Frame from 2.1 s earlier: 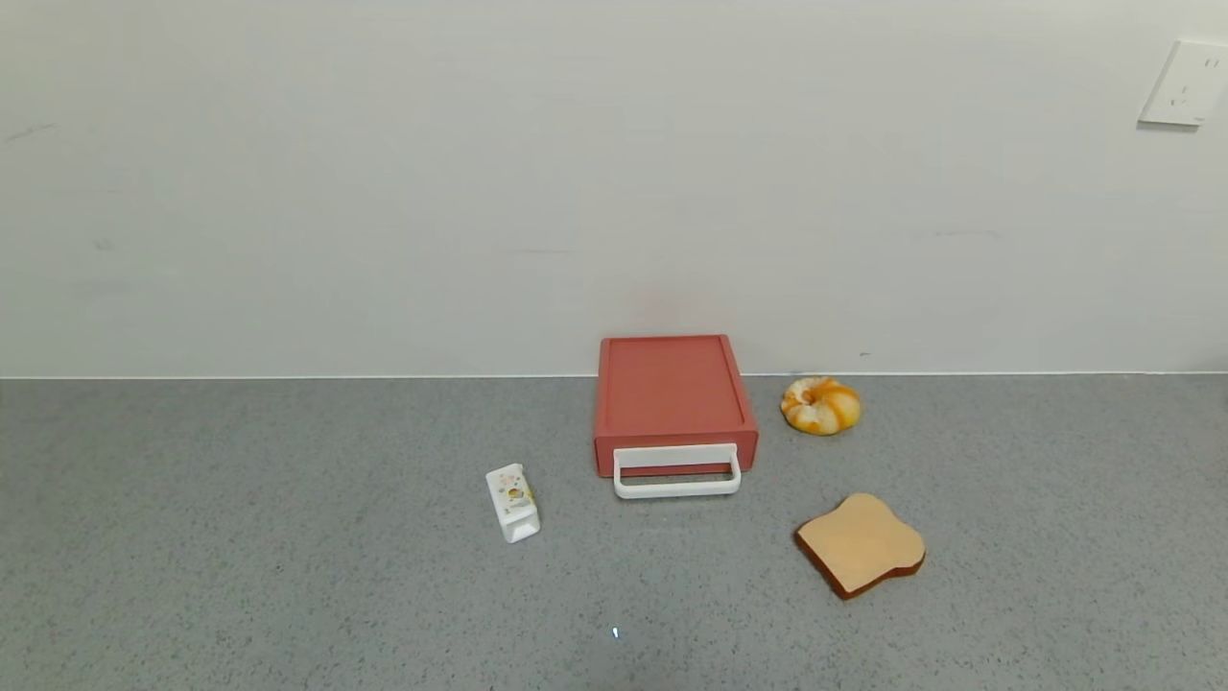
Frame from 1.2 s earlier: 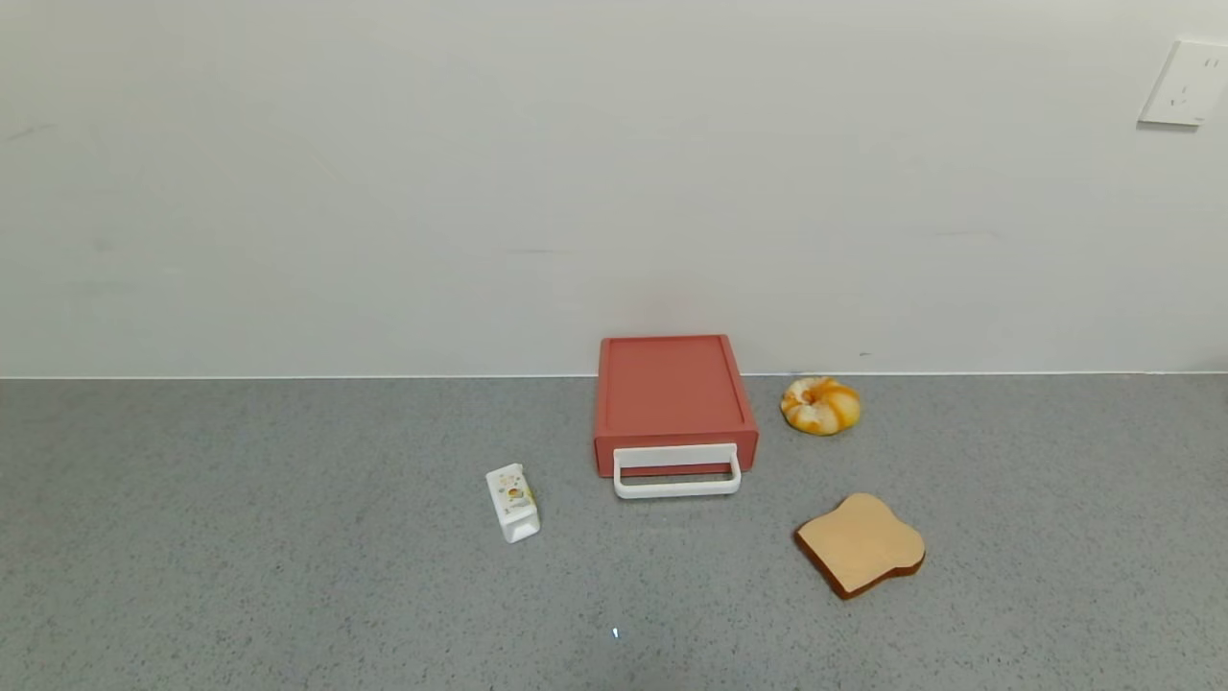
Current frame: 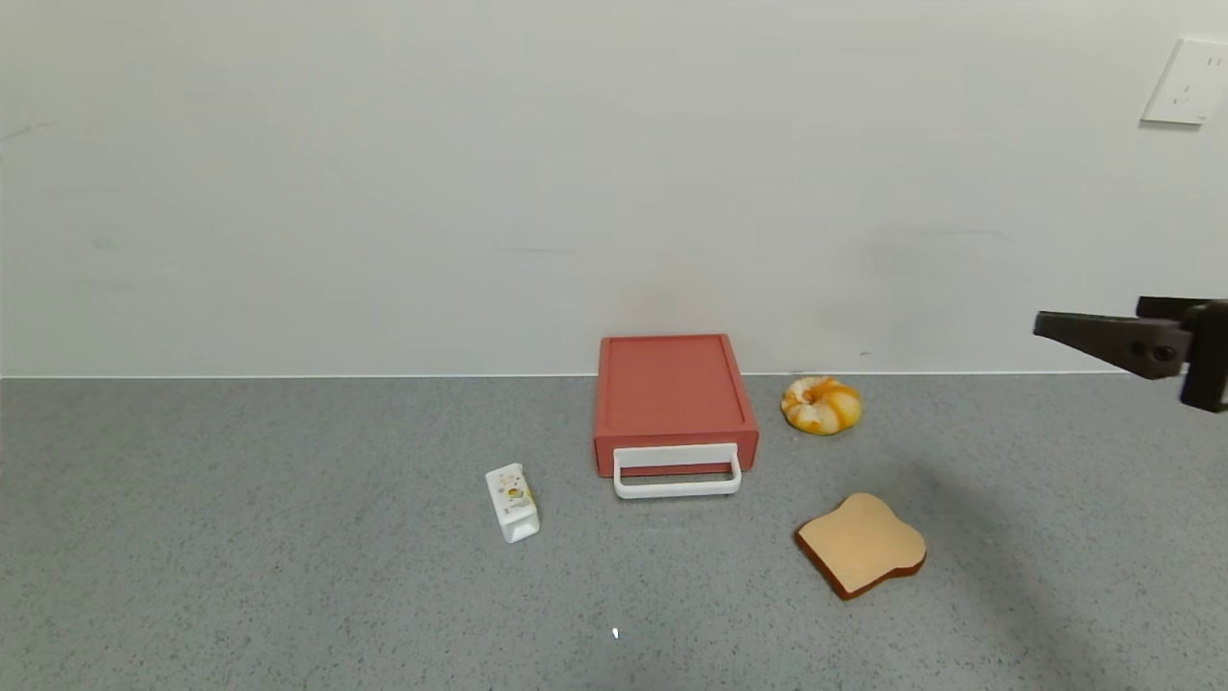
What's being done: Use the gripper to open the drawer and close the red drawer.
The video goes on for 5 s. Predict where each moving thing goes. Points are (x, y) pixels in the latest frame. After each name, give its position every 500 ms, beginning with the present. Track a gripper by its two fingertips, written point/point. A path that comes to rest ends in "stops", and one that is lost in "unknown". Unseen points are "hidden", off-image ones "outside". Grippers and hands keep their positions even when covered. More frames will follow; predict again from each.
robot's right gripper: (1064, 333)/(1165, 320) (895, 344)/(979, 330) (797, 376)/(875, 364) (756, 423)/(833, 412) (777, 422)/(796, 420) (786, 417)/(790, 416) (779, 431)/(783, 429) (711, 446)/(716, 446) (679, 464)/(684, 464) (686, 470)/(691, 470) (689, 477)/(693, 476)

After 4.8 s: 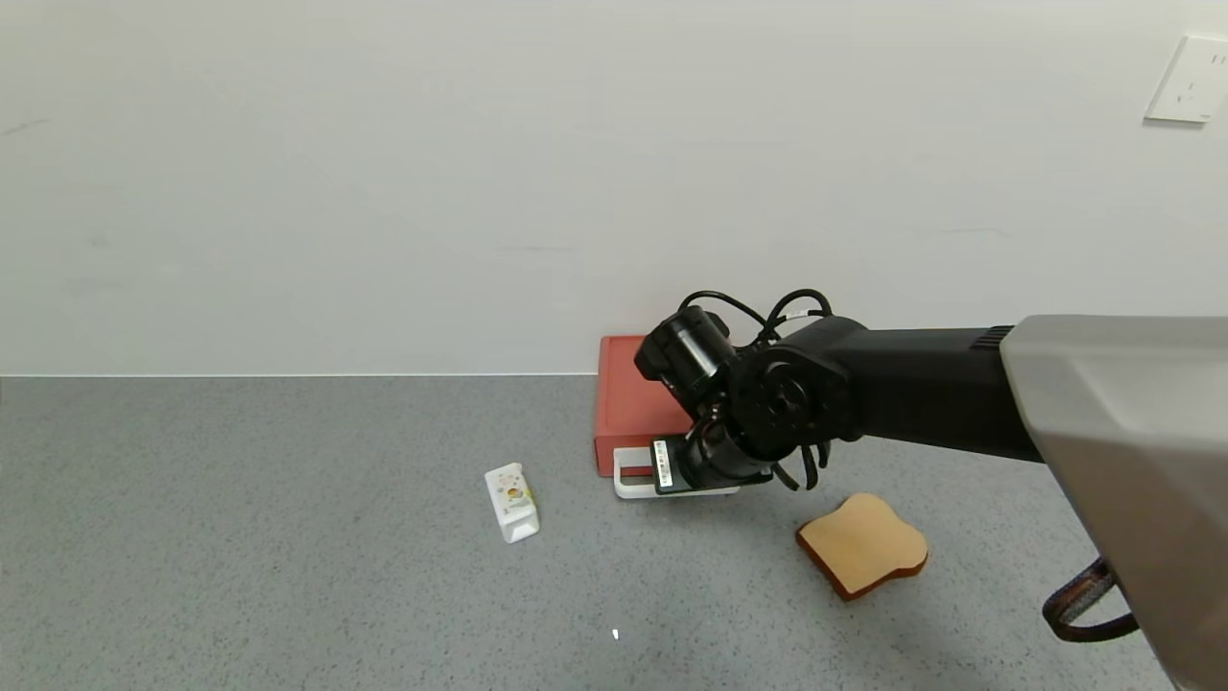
red drawer with white handle: (673, 417) (673, 417) (673, 417) (673, 417) (673, 417) (673, 417) (673, 417) (674, 421) (676, 428) (677, 444) (677, 452)
robot's right gripper: (689, 476)/(694, 475) (686, 469)/(691, 468) (694, 472)/(698, 471) (707, 463)/(712, 462) (707, 462)/(711, 461) (710, 467)/(715, 466) (709, 473)/(713, 472) (713, 481)/(717, 481) (718, 496)/(722, 495) (727, 514)/(731, 512) (734, 525)/(739, 524)

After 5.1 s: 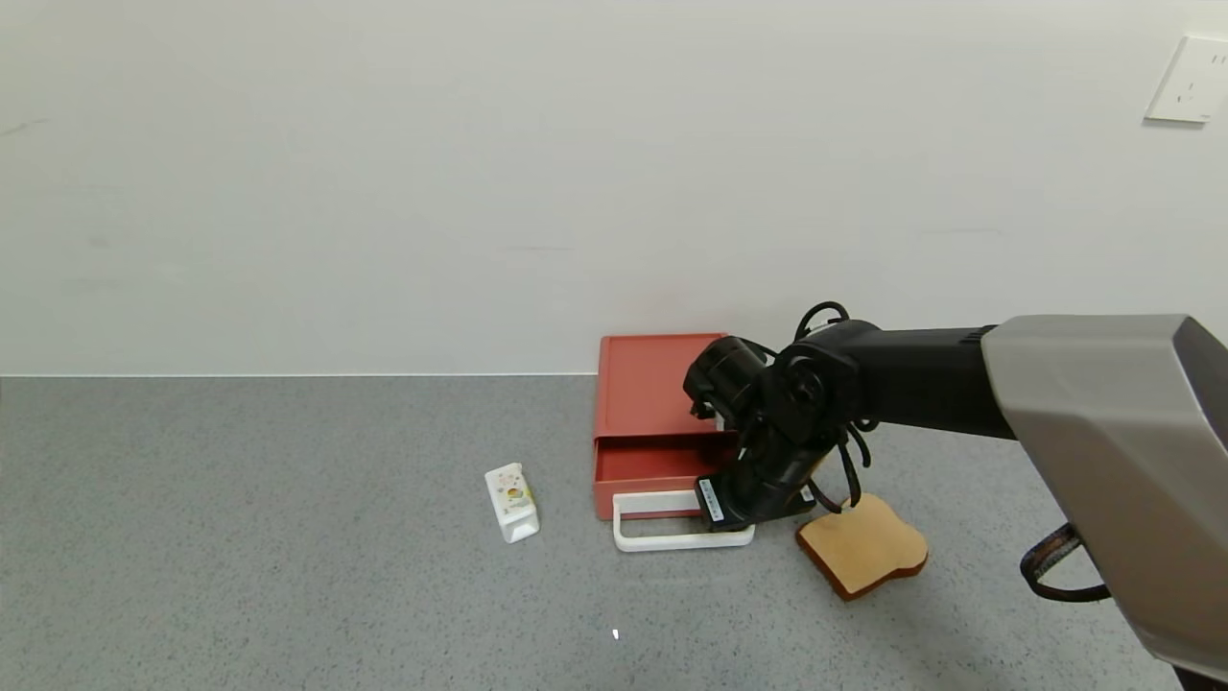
red drawer with white handle: (677, 453) (677, 459) (678, 467) (680, 477) (681, 493) (681, 504) (683, 516) (687, 524) stops
robot's right gripper: (733, 528)/(737, 527) (731, 535)/(736, 534) (735, 550)/(740, 549) (738, 568)/(743, 566) (744, 587)/(749, 585) (744, 601)/(750, 599) (750, 615)/(755, 613) (757, 623)/(762, 622) (755, 628)/(761, 626) (769, 602)/(775, 600) (812, 526)/(818, 524)

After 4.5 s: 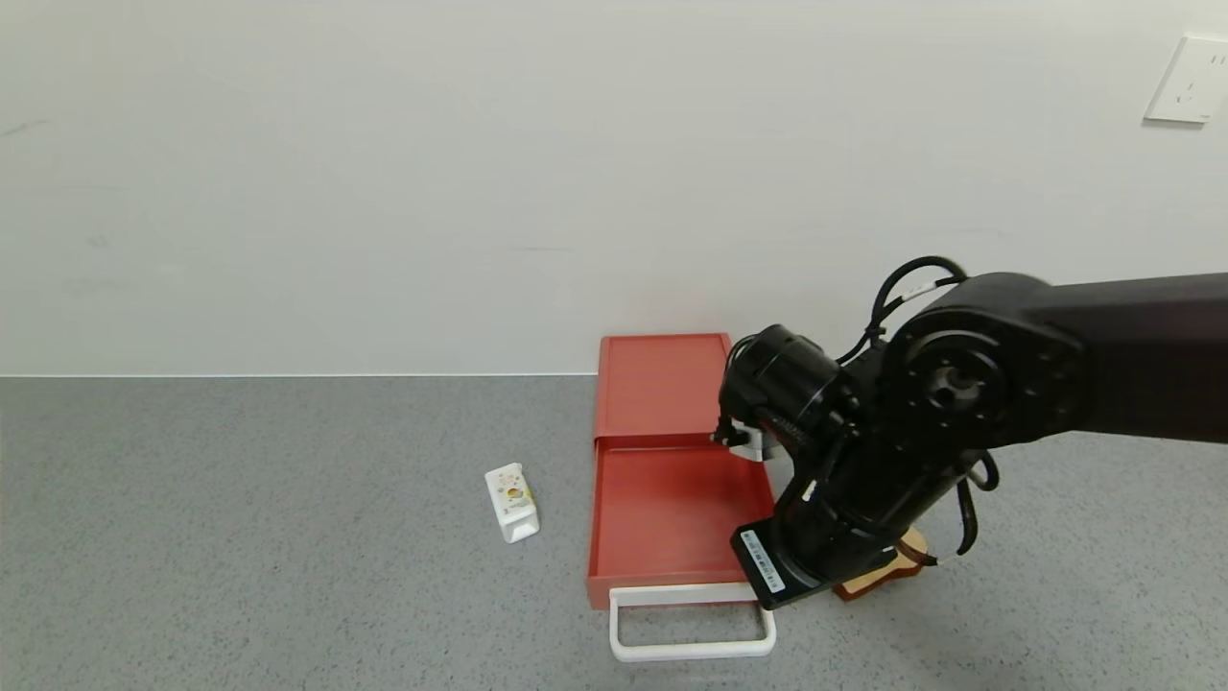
robot's right gripper: (771, 598)/(777, 596) (812, 520)/(817, 517) (862, 482)/(866, 479) (894, 461)/(898, 459) (899, 462)/(903, 460) (898, 463)/(901, 462) (895, 466)/(899, 464) (842, 490)/(847, 489) (773, 549)/(779, 548) (725, 601)/(731, 599) (697, 617)/(704, 615)

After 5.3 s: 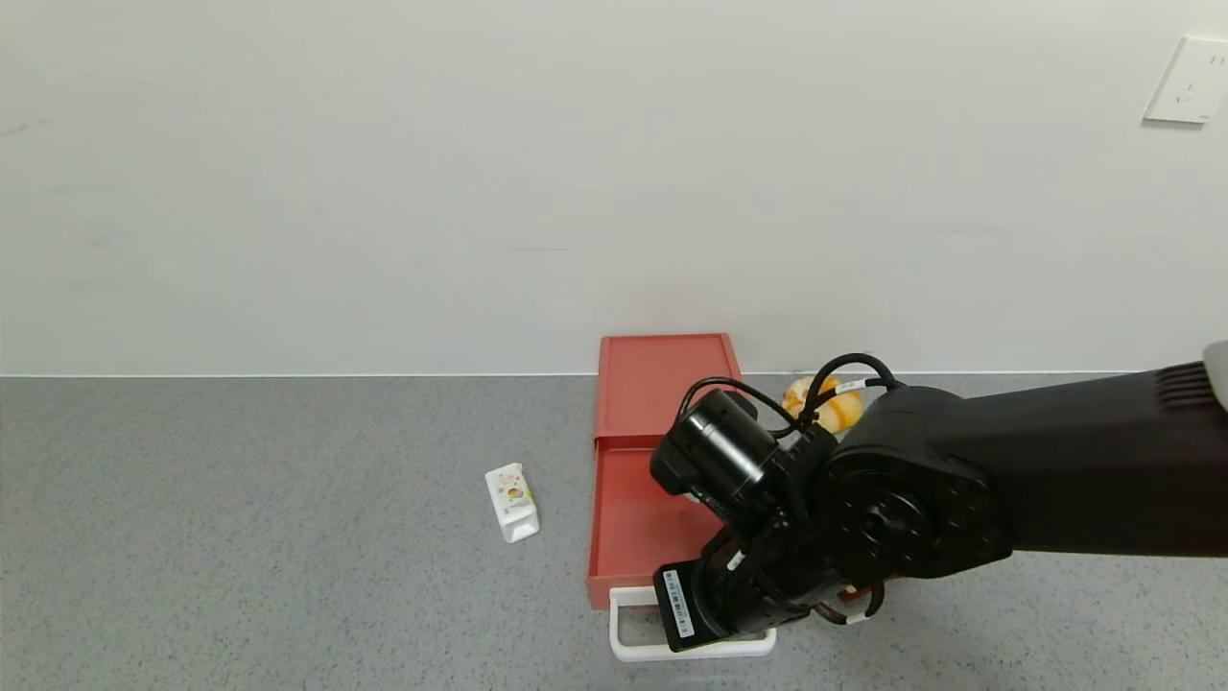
red drawer with white handle: (685, 528) (685, 528) (685, 528) (685, 528) (685, 528) (685, 528) (685, 528) (684, 524) (682, 513) (680, 503) (679, 486)
robot's right gripper: (688, 624)/(693, 623) (685, 616)/(691, 615) (675, 621)/(681, 620) (667, 644)/(673, 642) (669, 670)/(675, 668) (665, 687)/(671, 685) (666, 678)/(672, 676) (661, 660)/(667, 658) (658, 644)/(664, 642) (660, 623)/(666, 622) (657, 600)/(662, 598)

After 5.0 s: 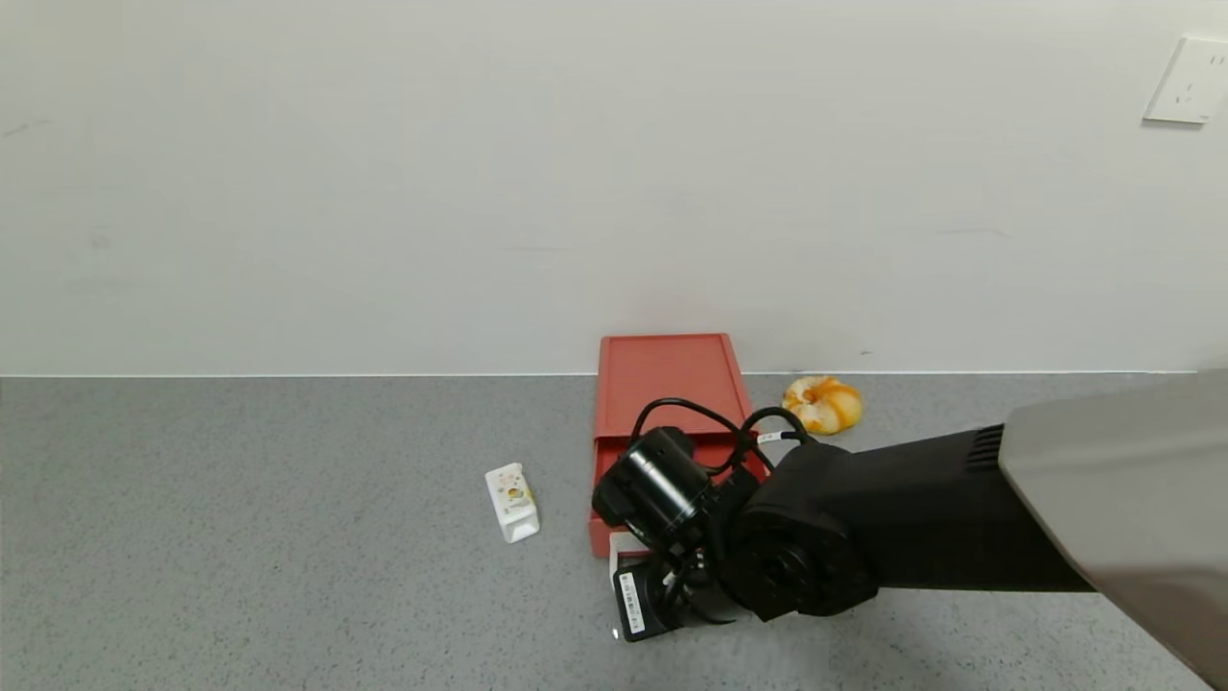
red drawer with white handle: (679, 486) (677, 471) (677, 459) (677, 455) (677, 453) (677, 453) (677, 453) (677, 453) (677, 452) (677, 446) (676, 434)
robot's right gripper: (657, 600)/(662, 598) (657, 579)/(662, 577) (659, 556)/(664, 554) (660, 537)/(664, 536) (660, 527)/(665, 526) (655, 530)/(660, 528) (654, 555)/(659, 551) (653, 572)/(657, 568) (655, 570)/(659, 567) (652, 550)/(656, 547) (656, 530)/(660, 527)

